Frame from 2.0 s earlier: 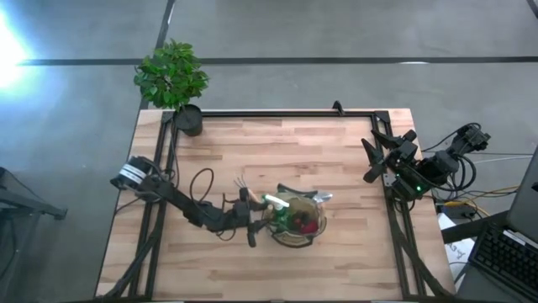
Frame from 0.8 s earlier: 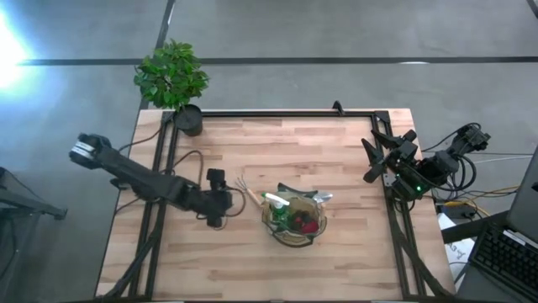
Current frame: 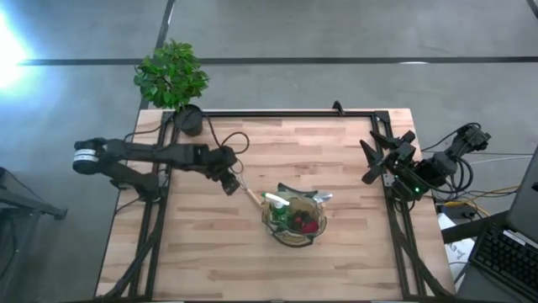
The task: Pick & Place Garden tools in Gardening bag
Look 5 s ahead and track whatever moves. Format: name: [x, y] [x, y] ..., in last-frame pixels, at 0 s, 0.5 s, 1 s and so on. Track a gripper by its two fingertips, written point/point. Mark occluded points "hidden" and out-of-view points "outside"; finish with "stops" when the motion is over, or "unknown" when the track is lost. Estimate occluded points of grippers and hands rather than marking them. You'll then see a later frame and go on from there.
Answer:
wooden-handled hand rake: [249, 193] [249, 193] [249, 193] [249, 193] [249, 193] [249, 193] [249, 193] hidden [246, 148] [258, 155] [274, 166]
robot's left gripper: [230, 175]/[236, 182] [230, 175]/[234, 182] [241, 179]/[237, 188] [249, 183]/[245, 191] [250, 190]/[245, 197] [250, 193]/[246, 199] [247, 191]/[246, 194] [236, 166]/[236, 170] [247, 146]/[248, 150] [269, 158]/[269, 162] [281, 169]/[281, 173]
robot's right gripper: [361, 141]/[369, 133] [361, 141]/[369, 133] [361, 141]/[369, 133] [361, 141]/[369, 133] [360, 141]/[369, 133] [360, 141]/[369, 133] [360, 141]/[368, 133] [360, 141]/[368, 133] [360, 141]/[368, 133] [358, 144]/[366, 136] [352, 168]/[352, 157]

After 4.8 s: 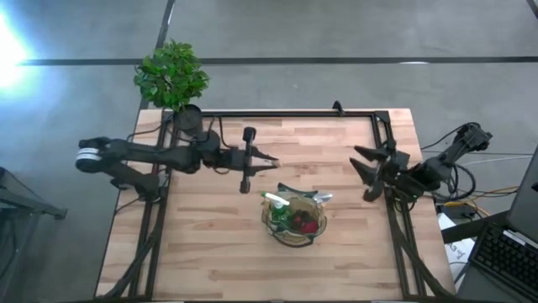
wooden-handled hand rake: [270, 162] [281, 171] [288, 173] [293, 179] [295, 187] [295, 191] [294, 190] [290, 188] [288, 183] [289, 179] [290, 176]
robot's left gripper: [278, 162]/[278, 167] [282, 168]/[281, 171] [294, 169]/[292, 169] [298, 185]/[295, 183] [300, 191]/[298, 189] [298, 191]/[296, 190] [296, 189]/[294, 188] [292, 186]/[290, 185] [291, 181]/[288, 180] stops
robot's right gripper: [351, 158]/[355, 148] [353, 177]/[349, 167] [334, 185]/[331, 176] [322, 185]/[319, 177] [311, 196]/[306, 189] [291, 201]/[287, 194] [293, 197]/[290, 191] [297, 182]/[296, 176] [284, 171]/[286, 161] [278, 173]/[280, 164] [279, 169]/[279, 168]

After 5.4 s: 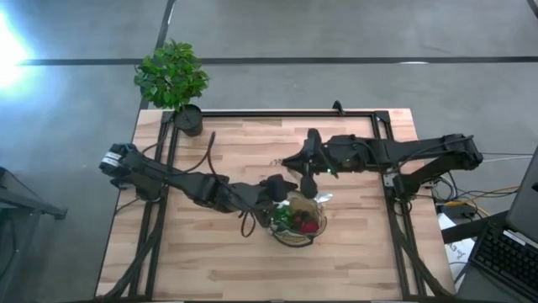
wooden-handled hand rake: [290, 173] [311, 182] [309, 215] [304, 222] [299, 227] [293, 228] [291, 229] [290, 231] [291, 232] [290, 235] [289, 240]
robot's left gripper: [297, 184]/[291, 186] [280, 166]/[279, 177] [264, 164]/[267, 174] [255, 161]/[259, 171] [255, 160]/[259, 169] stops
robot's right gripper: [282, 164]/[282, 164] [302, 164]/[302, 164] [307, 208]/[307, 208] [306, 219]/[306, 219] [292, 224]/[292, 224] [288, 223]/[288, 223] [286, 224]/[286, 224] [285, 229]/[285, 229] [288, 230]/[288, 227] [289, 236]/[290, 223] [293, 232]/[294, 219]

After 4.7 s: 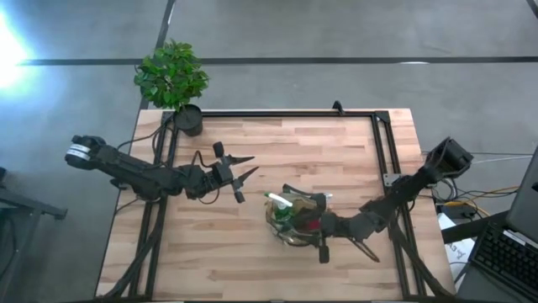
wooden-handled hand rake: [290, 237] [288, 241] [288, 241] [288, 240] [286, 237] [284, 231] [280, 218] [274, 207] [271, 205] stops
green spray bottle: [282, 209] [281, 211] [281, 211] [281, 210] [283, 207] [287, 202] [295, 191] [296, 194] stops
red and black gloves: [309, 221] [310, 222] [310, 222] [310, 222] [311, 221] [311, 220] [312, 218] [294, 226] [285, 223] stops
metal garden trowel: [320, 199] [320, 199] [320, 199] [320, 199] [320, 199] [320, 199] hidden hidden hidden [320, 211] [320, 211]
robot's left gripper: [255, 157]/[259, 166] [255, 157]/[259, 166] [258, 194]/[257, 203] [257, 229]/[257, 229] [270, 249]/[270, 249] [279, 226]/[279, 226] [281, 212]/[281, 212] [276, 196]/[276, 196] [267, 186]/[267, 186] [265, 185]/[265, 186] [254, 169]/[254, 169]
robot's right gripper: [292, 235]/[292, 220] [292, 227]/[294, 214] [320, 198]/[321, 193] [336, 190]/[336, 190] [337, 185]/[337, 185] [332, 189]/[332, 189] [322, 203]/[322, 203] [304, 217]/[304, 217] [304, 212]/[304, 212] [318, 209]/[318, 209] [333, 196]/[333, 196]

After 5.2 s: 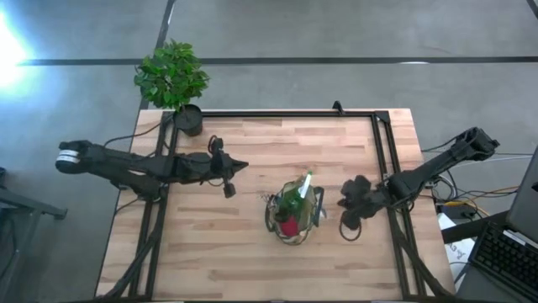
robot's right gripper: [338, 203]/[338, 203] [329, 206]/[330, 204] [325, 207]/[327, 201] [324, 207]/[327, 201] [319, 210]/[321, 204] [318, 212]/[319, 207] stops

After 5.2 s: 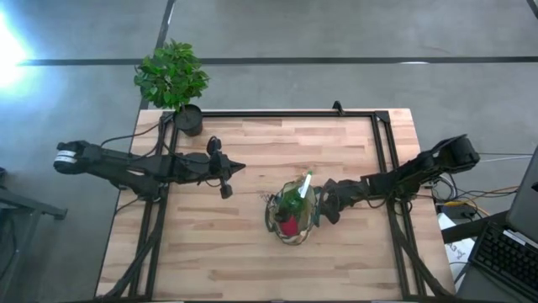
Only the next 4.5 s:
robot's right gripper: [315, 215]/[317, 211] [316, 216]/[317, 212] [326, 196]/[329, 193] [315, 171]/[318, 170] [311, 180]/[314, 177] [307, 180]/[313, 176] [311, 168]/[316, 165] [311, 179]/[316, 177] [305, 184]/[311, 182] [305, 187]/[311, 185]

